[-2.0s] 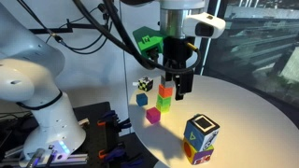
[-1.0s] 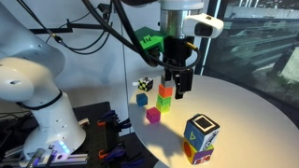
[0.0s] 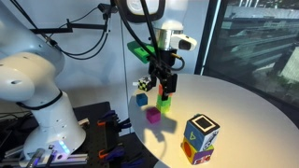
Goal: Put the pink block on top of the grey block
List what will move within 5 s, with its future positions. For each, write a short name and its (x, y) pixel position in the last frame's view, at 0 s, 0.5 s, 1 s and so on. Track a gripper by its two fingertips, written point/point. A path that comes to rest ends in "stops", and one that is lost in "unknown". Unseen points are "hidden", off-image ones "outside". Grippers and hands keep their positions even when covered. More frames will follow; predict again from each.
gripper: (163, 100)/(153, 88) (157, 109)/(147, 97) (158, 113)/(148, 101) (159, 114)/(149, 102) (159, 114)/(149, 102) (159, 117)/(150, 105) (158, 117)/(149, 107) (156, 118)/(147, 108) (156, 119)/(148, 109) (156, 121)/(149, 112) (155, 120)/(151, 114)

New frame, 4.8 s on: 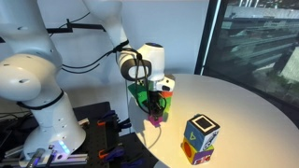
pink block: (155, 118) (154, 117) (155, 110) (155, 102) (157, 93) (159, 85) (161, 77) (164, 69) (167, 67) (170, 66) (171, 69)
gripper: (155, 120)/(151, 114) (154, 119)/(150, 112) (154, 113)/(150, 106) (155, 105)/(151, 98) (156, 97)/(151, 91) (160, 88)/(155, 82) (163, 78)/(158, 73) (164, 70)/(159, 66) (165, 67)/(161, 63) (169, 68)/(166, 63) (171, 70)/(167, 66)

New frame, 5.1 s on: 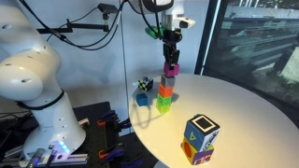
gripper: (171, 71)/(167, 66) (170, 71)/(166, 67) (169, 71)/(166, 67) (169, 71)/(165, 68) (169, 73)/(165, 69) (170, 73)/(164, 67) (170, 71)/(164, 65) (165, 69)/(159, 63) (159, 72)/(152, 66) (152, 76)/(145, 68) (148, 70)/(142, 62)

